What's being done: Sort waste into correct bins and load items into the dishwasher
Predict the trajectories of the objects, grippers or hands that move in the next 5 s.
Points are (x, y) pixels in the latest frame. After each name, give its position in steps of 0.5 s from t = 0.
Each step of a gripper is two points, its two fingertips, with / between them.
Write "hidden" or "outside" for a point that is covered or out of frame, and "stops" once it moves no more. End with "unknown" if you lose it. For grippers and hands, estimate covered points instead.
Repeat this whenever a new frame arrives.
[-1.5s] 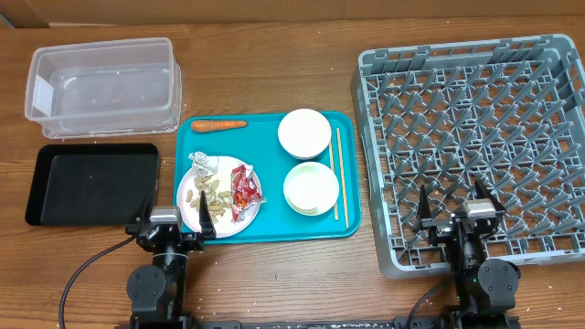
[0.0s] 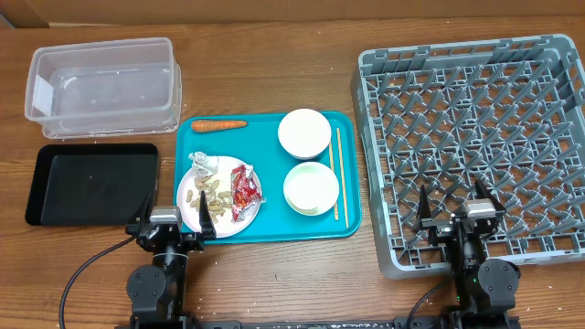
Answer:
robot's left gripper: (152, 195)/(202, 193) (152, 195)/(202, 193) (152, 195)/(202, 193) (147, 207)/(197, 201) (148, 196)/(201, 189) (177, 187)/(222, 175) (212, 198)/(252, 185) (227, 201)/(250, 193) (225, 199)/(245, 194) (230, 199)/(246, 196) (234, 198)/(235, 198)
robot's right gripper: (423, 186)/(475, 181) (423, 186)/(475, 181) (424, 185)/(474, 182) (435, 185)/(487, 185) (433, 176)/(485, 181) (430, 176)/(481, 182) stops

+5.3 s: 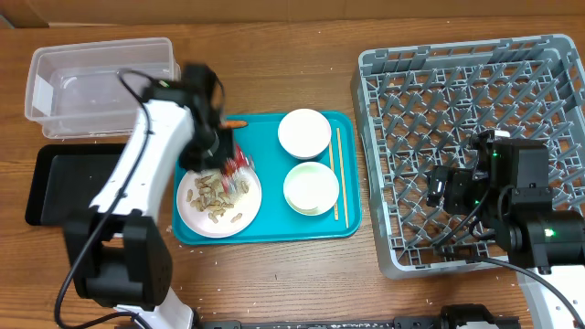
red foil wrapper: (236, 170) (153, 99) hidden hidden (128, 89) (128, 89) (128, 89) hidden hidden hidden (128, 89)
crumpled white napkin: hidden (203, 164) (203, 164) (203, 164) (203, 164) hidden hidden hidden hidden hidden (154, 88)
robot's left gripper: (223, 171)/(223, 170) (135, 90)/(135, 90) (111, 96)/(136, 83) (160, 152)/(189, 140) (185, 170)/(216, 164) (185, 170)/(215, 164) (200, 165)/(200, 165) (179, 117)/(179, 117) (123, 96)/(136, 90) (135, 114)/(161, 101) (207, 150)/(238, 144)

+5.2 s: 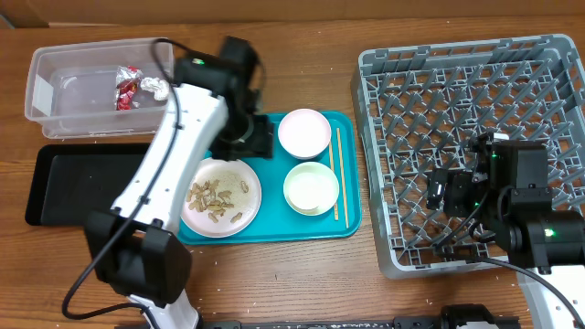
white cup: (311, 187) (311, 187) (311, 187) (312, 190) (310, 150) (324, 128) (348, 123) (360, 124) (364, 131) (360, 137) (379, 131)
robot's left gripper: (238, 159)/(270, 157) (279, 170)/(311, 176) (289, 185)/(307, 189) (297, 188)/(297, 188) (292, 149)/(292, 149) (301, 119)/(301, 119) (327, 126)/(327, 126) (339, 129)/(339, 129) (344, 132)/(344, 132) (339, 140)/(341, 137) (287, 158)/(289, 157)
robot's right gripper: (430, 181)/(481, 186) (430, 182)/(481, 188) (430, 182)/(481, 187) (429, 182)/(481, 188) (430, 169)/(481, 175) (372, 169)/(400, 141) (364, 163)/(380, 125) (363, 166)/(372, 121) (366, 155)/(372, 122) (366, 157)/(371, 126) (376, 140)/(395, 125)

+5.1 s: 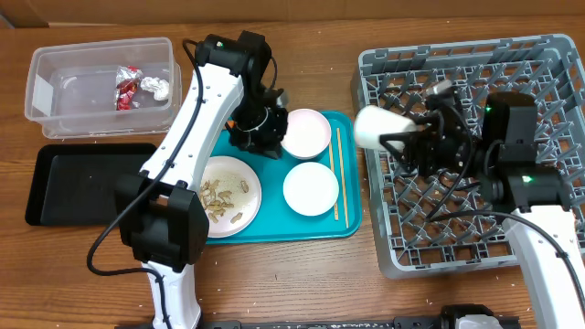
white cup: (384, 129) (506, 125) (561, 188) (559, 198) (553, 199) stops
robot's left gripper: (274, 157)/(277, 157) (222, 138)/(223, 138) (217, 136)/(218, 136) (216, 137)/(218, 136) (211, 138)/(221, 136) (200, 138)/(232, 135) (184, 140)/(220, 134) (147, 146)/(187, 130) stops
robot's right gripper: (388, 138)/(410, 128) (519, 130)/(549, 145) (575, 175)/outside (570, 174)/outside (558, 162)/outside (477, 116)/(509, 138) (356, 164)/(388, 159) (327, 187)/(355, 181) (334, 190)/(347, 188) (345, 193)/(345, 193) (419, 94)/(420, 94)

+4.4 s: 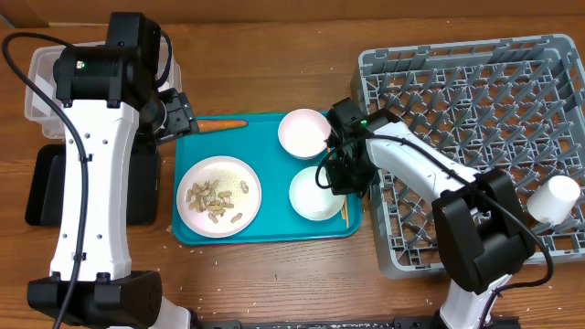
white bowl: (316, 193) hidden hidden hidden (567, 95) hidden hidden hidden hidden hidden (524, 122)
robot's right gripper: (343, 193)/(343, 193) (389, 109)/(389, 109) (565, 52)/(565, 52) outside (579, 112)/(579, 112) (511, 129)/(534, 133) (492, 102)/(530, 113) (481, 88)/(499, 91) (491, 100)/(503, 103) (513, 108)/(527, 114) (405, 102)/(426, 106)

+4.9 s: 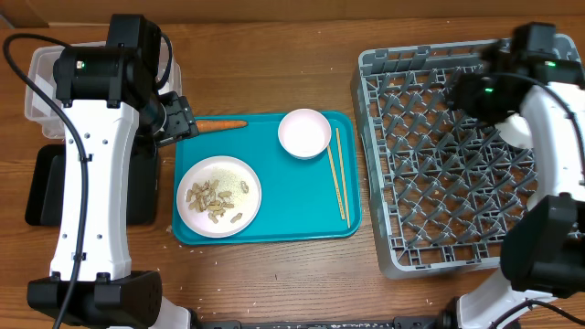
pale pink bowl: (304, 133) (304, 133) (304, 133) (321, 137) (452, 67) (558, 46) (533, 80) (518, 80) (505, 82) hidden hidden
robot's right gripper: (434, 100)/(456, 107) (322, 124)/(346, 118) (318, 139)/(340, 135) (333, 145)/(333, 145) (439, 49)/(439, 49) (567, 69)/(568, 69) (538, 96)/(538, 97) (523, 93)/(524, 93) (508, 105)/(508, 105) (447, 133)/(473, 137) (430, 106)/(479, 119)

